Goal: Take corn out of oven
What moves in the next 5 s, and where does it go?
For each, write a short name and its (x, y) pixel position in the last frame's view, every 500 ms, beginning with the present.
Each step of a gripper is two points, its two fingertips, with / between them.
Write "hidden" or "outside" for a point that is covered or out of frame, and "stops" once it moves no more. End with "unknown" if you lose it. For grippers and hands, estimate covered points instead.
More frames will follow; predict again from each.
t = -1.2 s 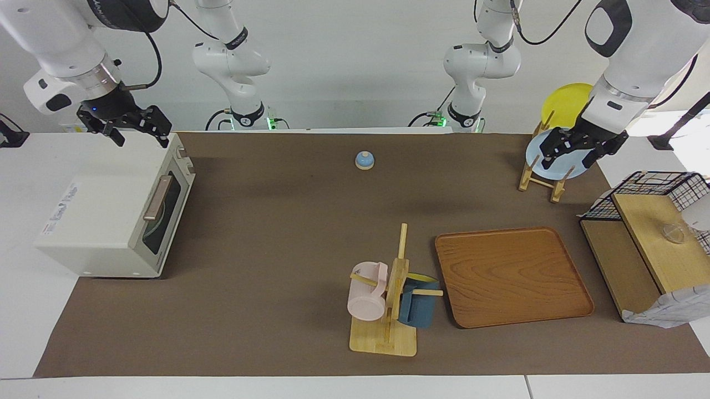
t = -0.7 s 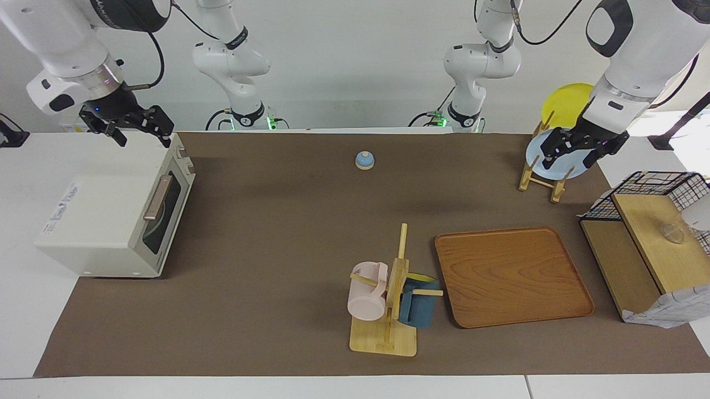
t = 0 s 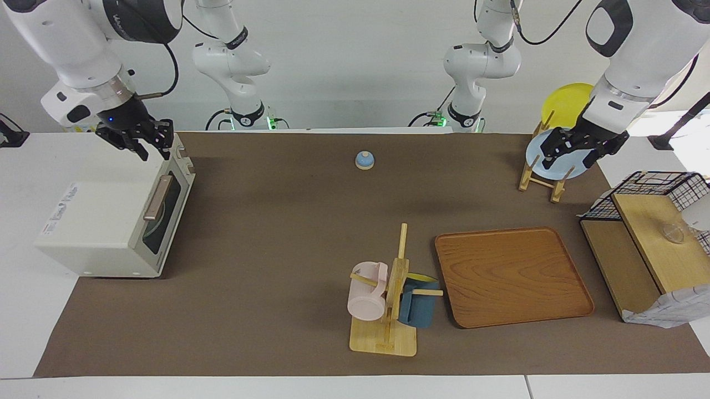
oven door with glass window: (164, 212) (164, 212) (164, 212) (167, 213) (189, 223) (200, 229) stops
pale green plate: hidden hidden hidden hidden (152, 223) (158, 225) (162, 226) (162, 226) (163, 227) (186, 226) (274, 217)
yellow corn cob: hidden hidden hidden hidden (147, 219) (156, 219) (159, 222) (159, 222) (159, 223) (181, 224) (271, 214)
robot's right gripper: (145, 157)/(167, 156) (153, 186)/(153, 186) (154, 193)/(154, 193) (166, 197)/(166, 197) (216, 222)/(216, 222) (229, 239)/(231, 239) (207, 224)/(222, 226) (185, 216)/(200, 219) (185, 224)/(197, 225) (205, 223)/(206, 223) (320, 213)/(321, 213)

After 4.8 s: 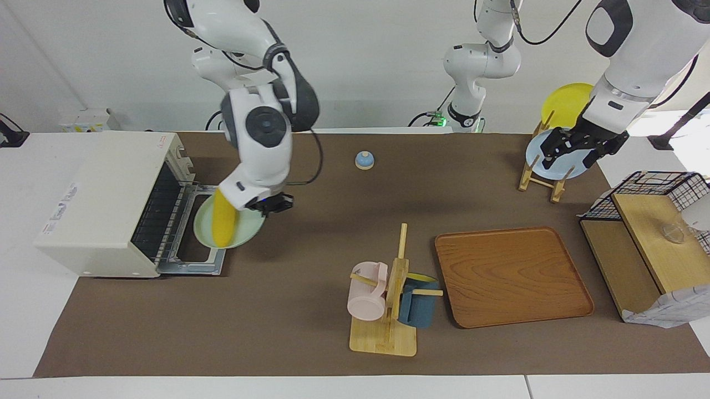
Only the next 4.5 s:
oven door with glass window: (200, 229) (200, 229) (200, 229) (200, 229) (200, 229) (198, 229) (187, 222) (167, 213) stops
pale green plate: (229, 221) (356, 212) (366, 222) stops
yellow corn cob: (224, 217) (355, 208) (367, 220) (367, 222) (367, 222) (368, 225) (387, 233) (457, 250) (505, 270) (509, 273)
robot's left gripper: (548, 166)/(587, 163) (548, 166)/(587, 163) (548, 166)/(587, 163) (518, 173)/(555, 172) (384, 211)/(414, 210) (357, 220)/(385, 219) (369, 227)/(387, 227) (455, 251)/(474, 248) (503, 270)/(523, 268) (546, 239)/(580, 232)
robot's right gripper: (264, 215)/(265, 215) (386, 214)/(387, 214) (395, 230)/(408, 233) (320, 229)/(329, 230) (239, 235)/(239, 235) (232, 235)/(233, 235) (221, 225)/(221, 225) (170, 199)/(175, 200) (150, 154)/(183, 156) (131, 138)/(171, 140)

